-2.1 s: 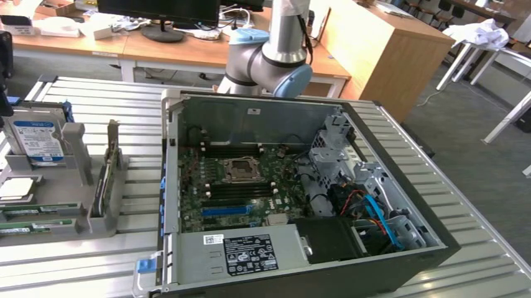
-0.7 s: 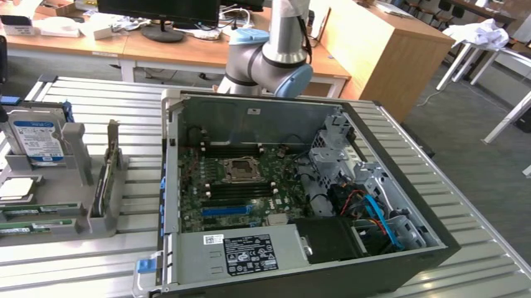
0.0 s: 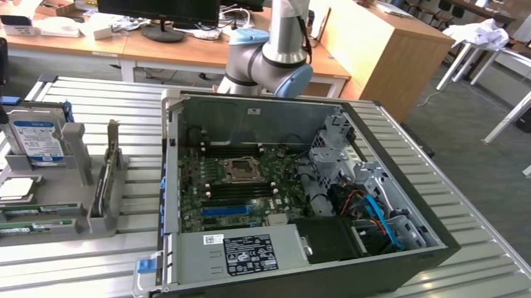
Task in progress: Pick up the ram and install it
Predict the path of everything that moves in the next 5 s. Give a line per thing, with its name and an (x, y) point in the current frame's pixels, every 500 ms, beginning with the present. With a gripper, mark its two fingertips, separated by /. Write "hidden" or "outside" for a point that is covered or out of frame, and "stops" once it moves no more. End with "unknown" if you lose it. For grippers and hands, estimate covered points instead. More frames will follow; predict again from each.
gripper: outside (1, 128)/outside (3, 133)/outside (5, 138)/outside (8, 142)/outside (10, 147)/(2, 157) (12, 152)/(5, 162) (15, 156)/(7, 166) (17, 160)/(10, 171) (19, 164)/(12, 175) (21, 168)/(14, 179)

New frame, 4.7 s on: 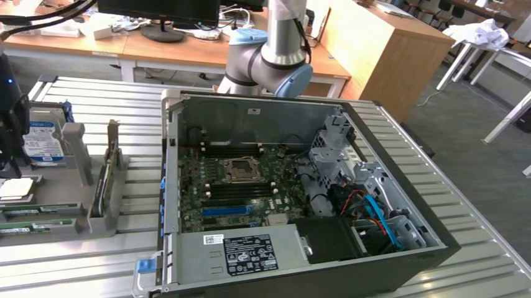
gripper: (19, 166)/(13, 176) (21, 170)/(15, 180) (21, 170)/(15, 181) (19, 174)/(12, 184) (15, 178)/(8, 189) (14, 180)/(7, 191) (13, 181)/(6, 192) (14, 184)/(7, 195) (17, 188)/(10, 199) (19, 192)/(12, 203) (20, 195)/(14, 206)

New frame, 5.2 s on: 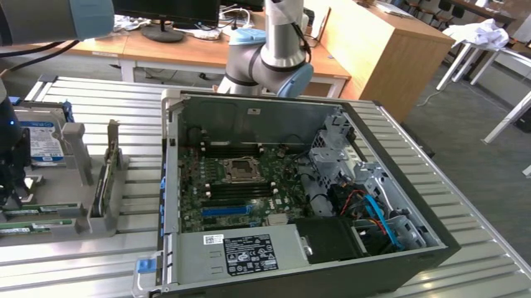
gripper: (21, 196)/(14, 208) (23, 200)/(16, 211) (24, 202)/(18, 213) (25, 205)/(19, 216) (27, 208)/(21, 219) (28, 210)/(22, 221) (28, 210)/(22, 221) (29, 212)/(24, 223) stops

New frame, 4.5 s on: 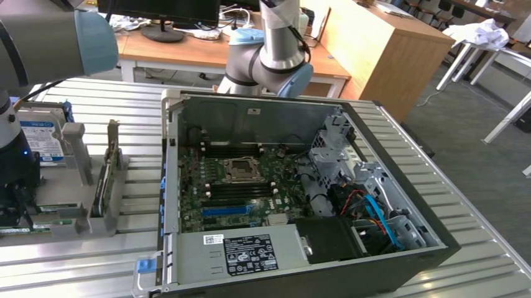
gripper: (31, 215)/(25, 226) (32, 215)/(26, 226) (37, 215)/(32, 226) (40, 215)/(35, 226) (41, 216)/(35, 227) stops

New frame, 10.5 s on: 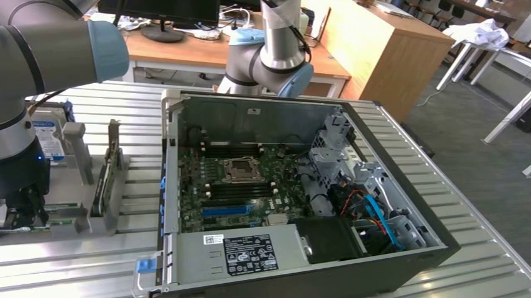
green RAM stick: (32, 226) (32, 226) (31, 226) (30, 225) (28, 223) (25, 219) (21, 213) (18, 207) (14, 200) (11, 192) (6, 184)
gripper: (39, 223)/(39, 224) (39, 223)/(39, 224) (39, 223)/(39, 224) (38, 220)/(37, 221) (36, 217)/(36, 218) (34, 212)/(33, 213) (31, 207)/(30, 208) (27, 201)/(27, 202) (24, 193)/(23, 194) (19, 185)/(19, 186) (14, 176)/(14, 177)

